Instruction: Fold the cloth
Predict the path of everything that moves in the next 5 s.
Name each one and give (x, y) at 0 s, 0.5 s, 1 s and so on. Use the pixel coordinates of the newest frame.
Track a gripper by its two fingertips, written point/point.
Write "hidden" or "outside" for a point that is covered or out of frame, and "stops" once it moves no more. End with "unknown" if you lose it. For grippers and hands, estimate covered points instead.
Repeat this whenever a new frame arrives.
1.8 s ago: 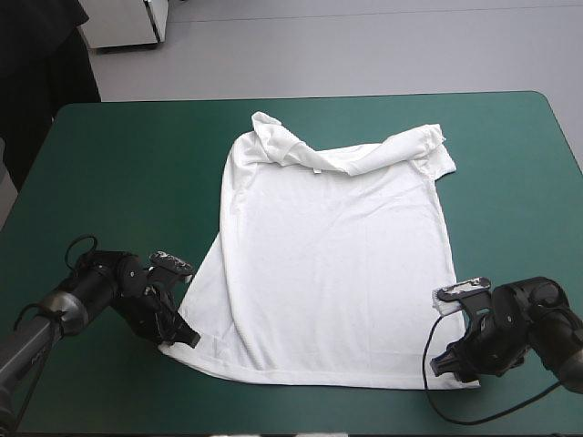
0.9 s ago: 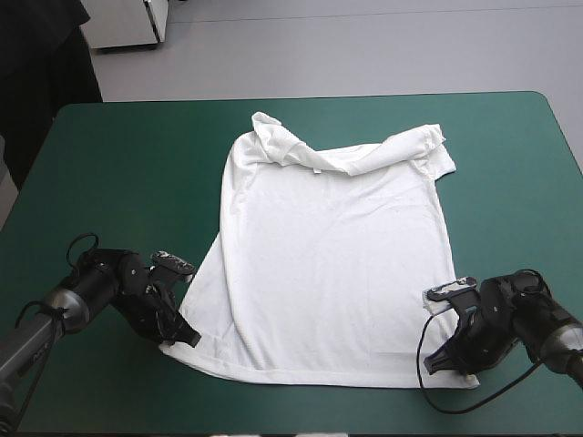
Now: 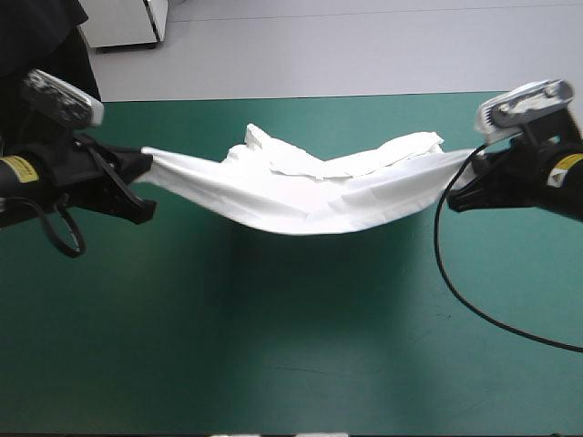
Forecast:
white t-shirt: (312, 185) (319, 215) (325, 245) (303, 180) (325, 60) (327, 66) (326, 126) (319, 144) (322, 178) (322, 220) (322, 240)
left gripper: (148, 165)/(150, 158) outside outside outside outside (187, 43)/(189, 38) (204, 117)/(207, 113) (201, 195)/(205, 191) (180, 242)/(184, 239) (167, 311)/(171, 307) (166, 340)/(169, 334)
right gripper: (475, 166)/(473, 159) outside outside outside outside (468, 11)/(466, 6) (440, 118)/(438, 115) (421, 178)/(419, 174) (460, 222)/(457, 219) (475, 315)/(472, 310) (491, 365)/(487, 361)

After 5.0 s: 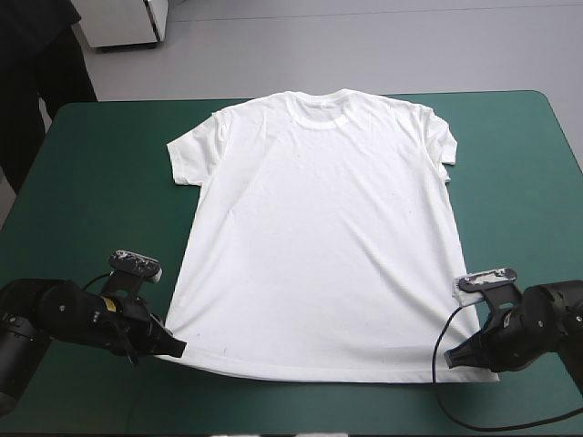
white t-shirt: (322, 240) (321, 243) (322, 246) (322, 246) (323, 246) (324, 246) (324, 246) (325, 246) (323, 246) (313, 246) (302, 183)
left gripper: (166, 341)/(169, 335) (168, 355)/(171, 349) (149, 341)/(157, 318) (186, 221)/(200, 198) (197, 222)/(207, 206) (207, 223)/(213, 215) (217, 224)/(220, 221) (223, 224)/(227, 221) (205, 207)/(208, 203) (171, 165)/(173, 161) (96, 109)/(99, 103)
right gripper: (491, 367)/(487, 362) (475, 379)/(471, 374) (484, 338)/(472, 310) (445, 233)/(435, 208) (448, 222)/(434, 204) (452, 212)/(433, 200) (451, 205)/(432, 198) (438, 208)/(428, 203) (430, 209)/(426, 206) (457, 169)/(454, 165) (506, 112)/(504, 105)

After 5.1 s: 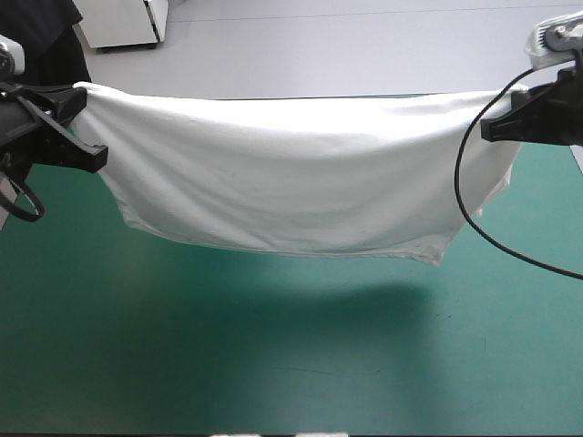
white t-shirt: (301, 169) (308, 163) (301, 106) (328, 112) (323, 175) (317, 202) (315, 227) (314, 239) stops
left gripper: (82, 99)/(85, 92) (100, 82)/(102, 75) (138, 34)/(141, 27) (174, 91)/(177, 86) (178, 175)/(181, 171) (177, 233)/(180, 229) (168, 285)/(172, 281) (149, 304)/(160, 287) (144, 263)/(156, 238) (147, 232)/(156, 208) (146, 229)/(156, 206)
right gripper: (515, 102)/(513, 95) (501, 38)/(499, 30) (447, 12)/(446, 6) (458, 57)/(456, 52) (444, 166)/(441, 162) (433, 245)/(429, 241) (443, 283)/(439, 279) (453, 294)/(446, 277) (458, 252)/(449, 227) (458, 224)/(449, 203) (454, 226)/(446, 213)

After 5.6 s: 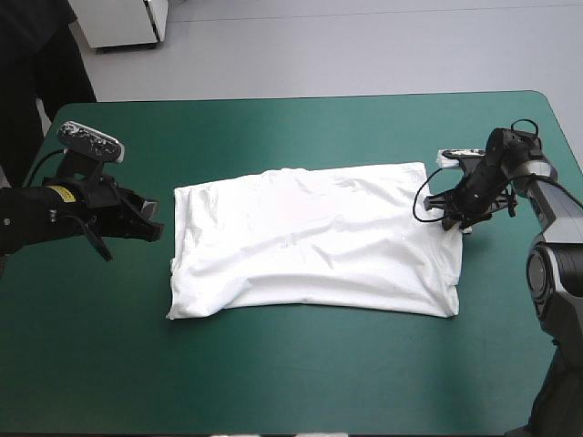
left gripper: (145, 227)/(156, 204) (150, 229)/(160, 207) (157, 234)/(168, 212) (158, 236)/(169, 214) (153, 239)/(164, 216) (141, 259)/(152, 236) (162, 283)/(180, 255) (186, 315)/(199, 286) (186, 317)/(194, 301) (183, 313)/(188, 310) (183, 313)/(188, 310)
right gripper: (450, 229)/(444, 225) (449, 218)/(445, 214) (403, 216)/(399, 212) (393, 230)/(388, 226) (400, 227)/(386, 229) (453, 245)/(438, 231) (459, 282)/(442, 255) (458, 286)/(441, 258) (455, 290)/(439, 264) (445, 301)/(432, 280) (440, 300)/(430, 290)

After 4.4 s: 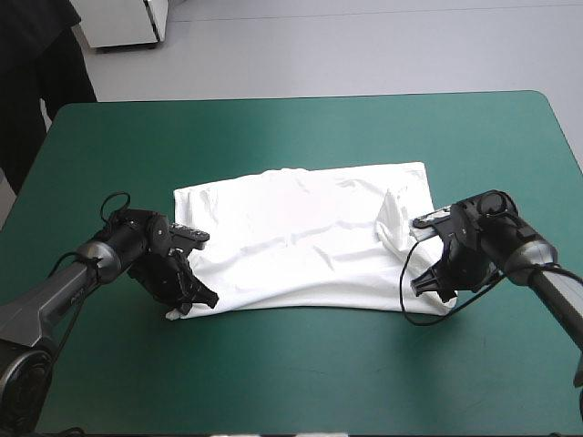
white t-shirt: (309, 240) (309, 240) (309, 240) (309, 239) (310, 234) (310, 231) (305, 226) (301, 225) (296, 225) (292, 225) (291, 225)
left gripper: (183, 313)/(188, 310) (183, 313)/(188, 310) (183, 313)/(188, 310) (176, 305)/(181, 301) (158, 283)/(162, 280) (149, 273)/(154, 269) (159, 256)/(164, 252) (164, 242)/(173, 236) (167, 230)/(182, 222) (170, 219)/(191, 207) (205, 216)/(222, 207)
right gripper: (447, 301)/(433, 277) (440, 300)/(429, 288) (440, 300)/(433, 294) (444, 289)/(440, 285) (454, 260)/(450, 255) (453, 243)/(450, 238) (438, 210)/(434, 205) (430, 191)/(426, 185) (426, 177)/(420, 168) (421, 163)/(414, 152) (437, 171)/(430, 158)

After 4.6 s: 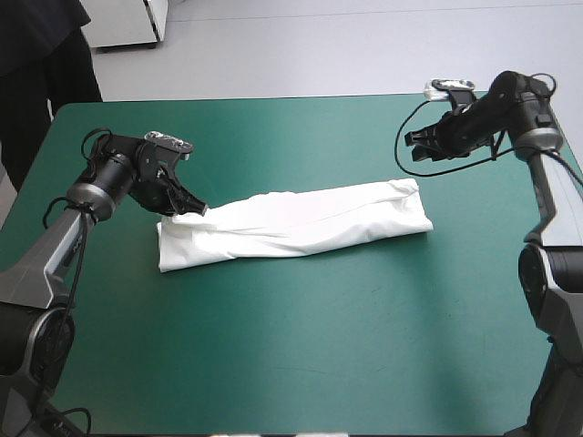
left gripper: (170, 217)/(192, 205) (211, 216)/(227, 208) (252, 214)/(262, 210) (276, 220)/(284, 219) (285, 226)/(292, 223) (289, 229)/(294, 225) (289, 229)/(294, 225) (289, 229)/(294, 225) (289, 229)/(294, 225) (289, 229)/(294, 225) (282, 223)/(287, 220)
right gripper: (420, 161)/(413, 149) (440, 173)/(433, 160) (461, 184)/(454, 170) (455, 194)/(449, 178) (443, 195)/(437, 176) (434, 199)/(424, 183) (427, 206)/(409, 193) (415, 211)/(399, 202) (398, 213)/(393, 207) (395, 188)/(392, 182) (394, 179)/(390, 174)

